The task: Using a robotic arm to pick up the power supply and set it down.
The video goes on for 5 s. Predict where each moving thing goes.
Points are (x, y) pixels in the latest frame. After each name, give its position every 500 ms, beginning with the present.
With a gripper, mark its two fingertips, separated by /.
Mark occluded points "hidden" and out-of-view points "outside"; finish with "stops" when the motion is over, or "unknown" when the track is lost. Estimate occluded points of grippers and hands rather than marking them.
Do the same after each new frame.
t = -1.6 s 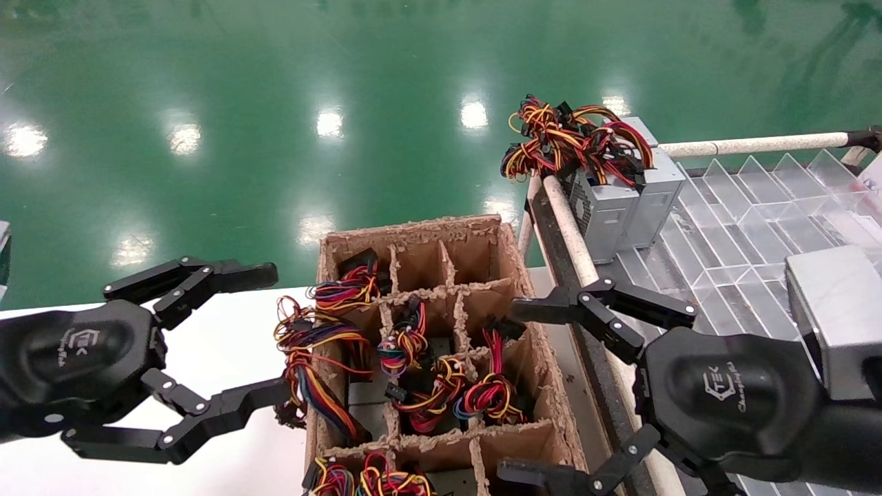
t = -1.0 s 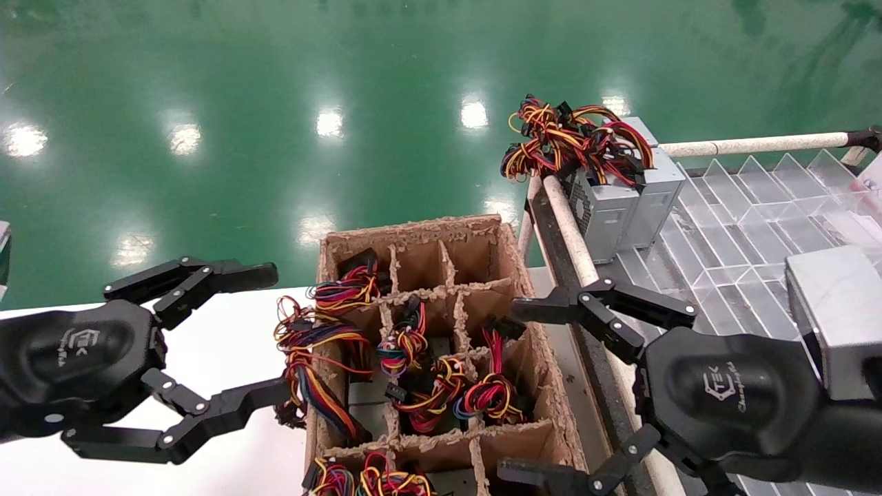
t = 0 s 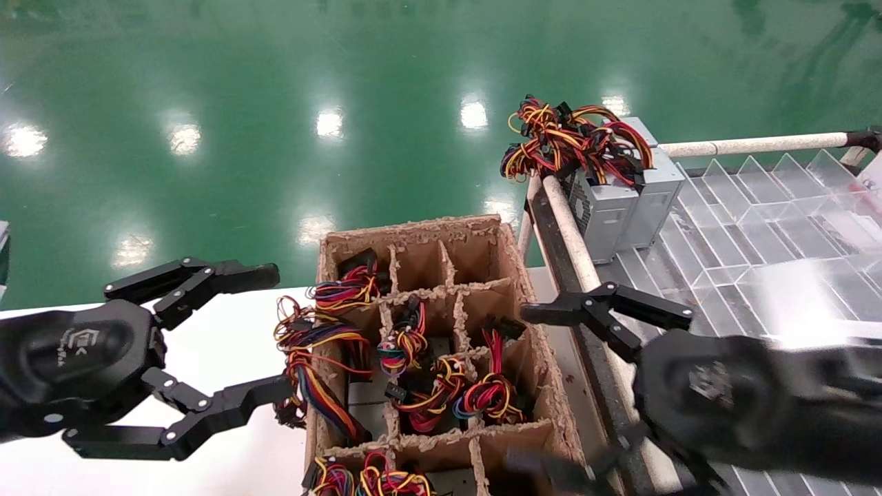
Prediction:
gray power supply with colored cables: (498, 386) (498, 386) (498, 386) (498, 386) (500, 388) (504, 383) (513, 353) (545, 256) (599, 197) (657, 185) (716, 173)
robot's left gripper: (286, 381)/(277, 271) (294, 367)/(286, 278) (304, 340)/(299, 297) (306, 323)/(304, 311) stops
robot's right gripper: (512, 463)/(519, 355) (501, 455)/(509, 371) (482, 457)/(487, 385) (482, 447)/(485, 403) (491, 429)/(492, 414) (495, 413)/(495, 408) (510, 324)/(509, 319) (566, 182)/(565, 176) (727, 43)/(727, 36) (831, 31)/(831, 25) (773, 71)/(773, 67)

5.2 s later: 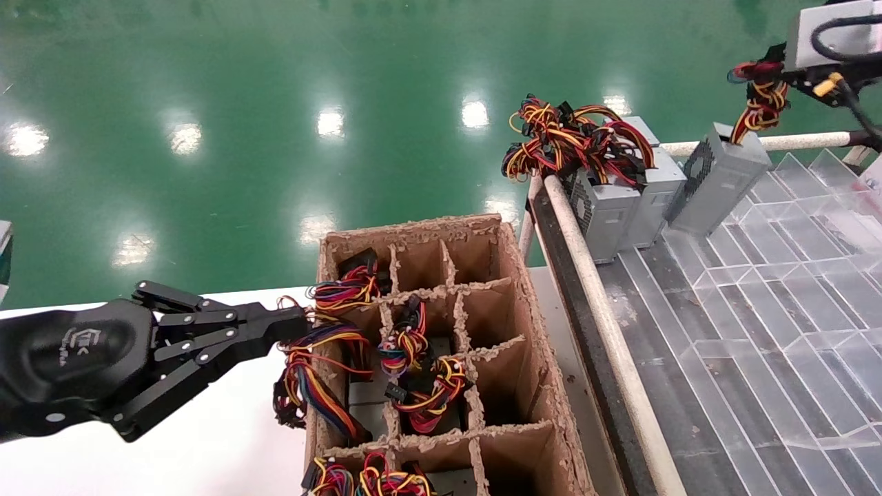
gray power supply with colored cables: (726, 164) (736, 132) (717, 140) (705, 145) (698, 150) (690, 158) (689, 155) (688, 153) stops
robot's right gripper: (762, 64)/(762, 60) (760, 43)/(761, 39) (741, 52)/(741, 48) (739, 55)/(740, 51) (718, 67)/(718, 63) (684, 88)/(684, 85) (675, 93)/(676, 88) (672, 96)/(676, 75) (616, 133)/(630, 90) (561, 177)/(586, 121) (524, 238)/(552, 173)

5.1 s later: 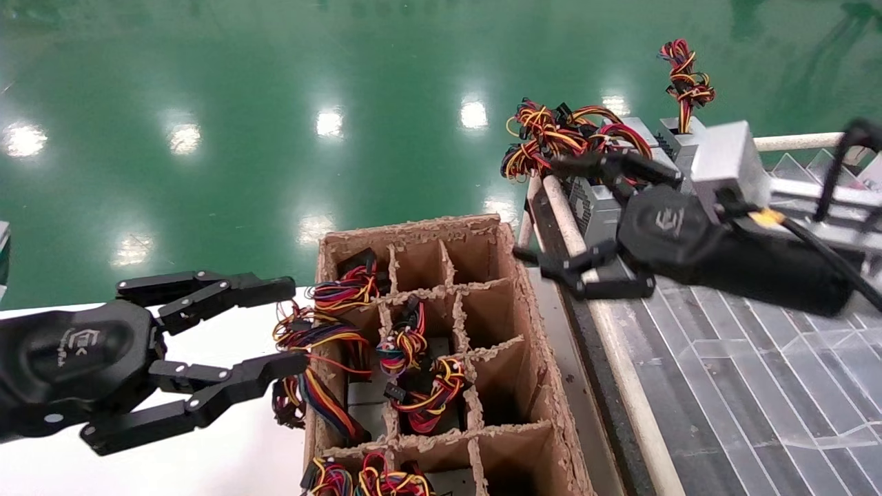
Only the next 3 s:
robot's left gripper: (304, 340)/(299, 296) (293, 369)/(285, 277) (286, 381)/(277, 271) stops
robot's right gripper: (519, 257)/(545, 189) (508, 425)/(517, 314) outside/(512, 374) (512, 491)/(513, 358) (512, 484)/(513, 354) stops

